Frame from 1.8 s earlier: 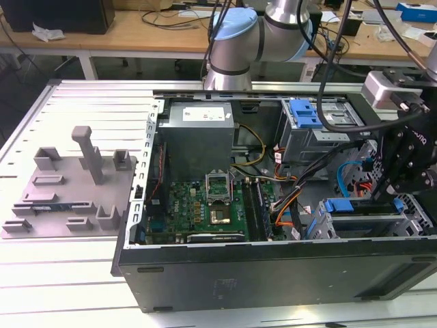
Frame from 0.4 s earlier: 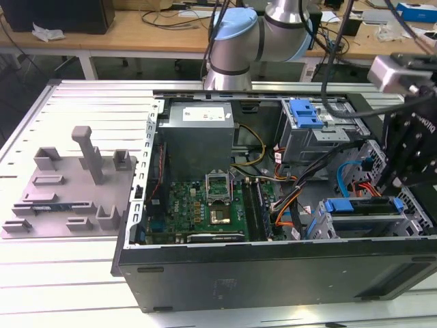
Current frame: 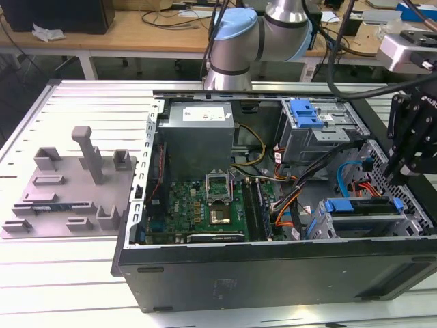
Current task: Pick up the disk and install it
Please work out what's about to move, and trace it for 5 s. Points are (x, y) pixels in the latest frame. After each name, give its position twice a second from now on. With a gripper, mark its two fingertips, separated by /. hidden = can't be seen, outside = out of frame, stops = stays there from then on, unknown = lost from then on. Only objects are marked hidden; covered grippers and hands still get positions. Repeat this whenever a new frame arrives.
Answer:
gripper: (391, 175)/(396, 183) (392, 175)/(396, 183) (392, 175)/(396, 183) (392, 175)/(397, 183) (391, 173)/(396, 180) (384, 160)/(389, 166) (380, 157)/(385, 162) (379, 156)/(386, 163) (375, 156)/(383, 163) (367, 157)/(374, 164) (366, 158)/(373, 165)

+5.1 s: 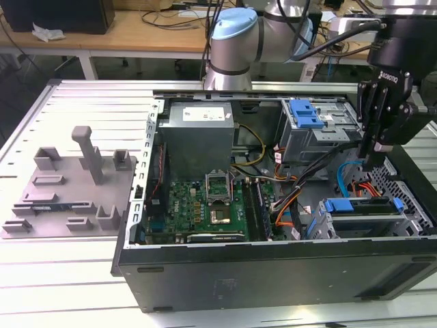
blue SATA cable: (350, 173) (350, 173) (350, 173) (350, 173) (351, 173) (351, 174) (352, 176) (353, 178) (354, 181) stops
gripper: (366, 158)/(373, 165) (364, 160)/(371, 167) (365, 160)/(373, 167) (364, 161)/(372, 168) (365, 162)/(370, 167) (368, 164)/(370, 165) (368, 168)/(370, 170) (369, 173)/(371, 175) (373, 184)/(375, 187) (374, 185)/(376, 188) (370, 184)/(372, 188)

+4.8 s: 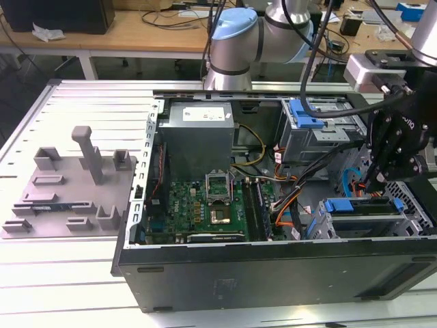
gripper: (372, 184)/(374, 188) (369, 185)/(371, 189) (369, 186)/(370, 189) (369, 188)/(371, 191) (370, 190)/(372, 193) (370, 191)/(372, 194) (370, 192)/(372, 195) (370, 193)/(372, 196) (370, 194)/(372, 197) stops

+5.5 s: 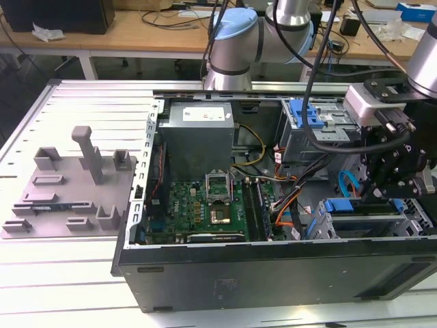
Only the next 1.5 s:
gripper: (368, 197)/(370, 201) (367, 198)/(369, 202) (367, 194)/(372, 201) (373, 185)/(378, 192)

